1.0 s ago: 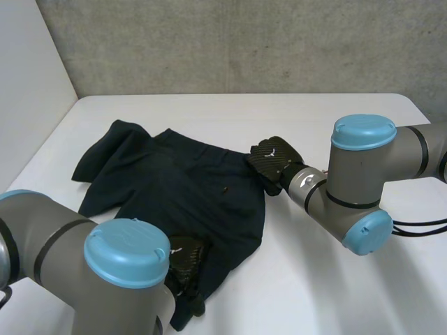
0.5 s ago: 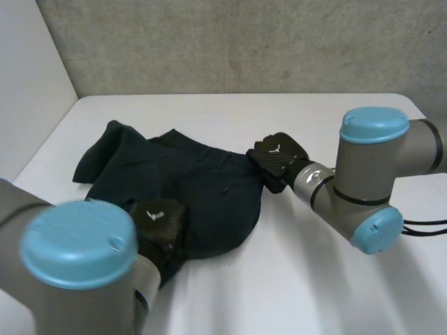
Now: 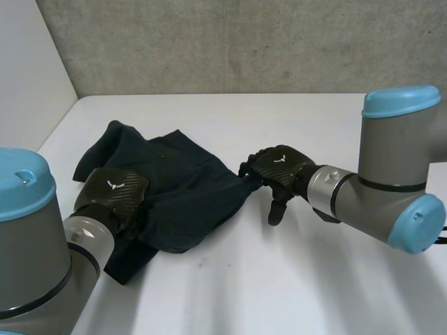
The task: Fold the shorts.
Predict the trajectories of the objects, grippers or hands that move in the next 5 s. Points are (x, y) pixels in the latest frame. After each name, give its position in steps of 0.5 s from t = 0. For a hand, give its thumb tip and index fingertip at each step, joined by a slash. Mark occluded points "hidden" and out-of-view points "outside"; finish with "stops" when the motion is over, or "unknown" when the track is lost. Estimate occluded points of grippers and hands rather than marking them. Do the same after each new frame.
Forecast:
dark shorts: (157, 194) (155, 193) (164, 139) (207, 185) (230, 206) (230, 207) (230, 208) (230, 206) (232, 207) (241, 251) (242, 241)
left black-gloved robot hand: (133, 234)/(140, 209) (130, 220)/(137, 195) (77, 78)/(94, 43) (109, 73)/(121, 36) (169, 118)/(172, 61) (152, 212)/(160, 169) (163, 274)/(173, 235) (172, 284)/(180, 251) (150, 276)/(160, 245) (133, 334)/(141, 300) (149, 288)/(175, 234)
right black-gloved robot hand: (272, 222)/(242, 173) (246, 173)/(235, 150) (316, 43)/(304, 23) (321, 63)/(308, 32) (296, 129)/(284, 71) (312, 214)/(292, 162) (322, 249)/(300, 207) (322, 242)/(306, 214) (330, 244)/(317, 218) (353, 304)/(334, 274) (335, 251)/(321, 226)

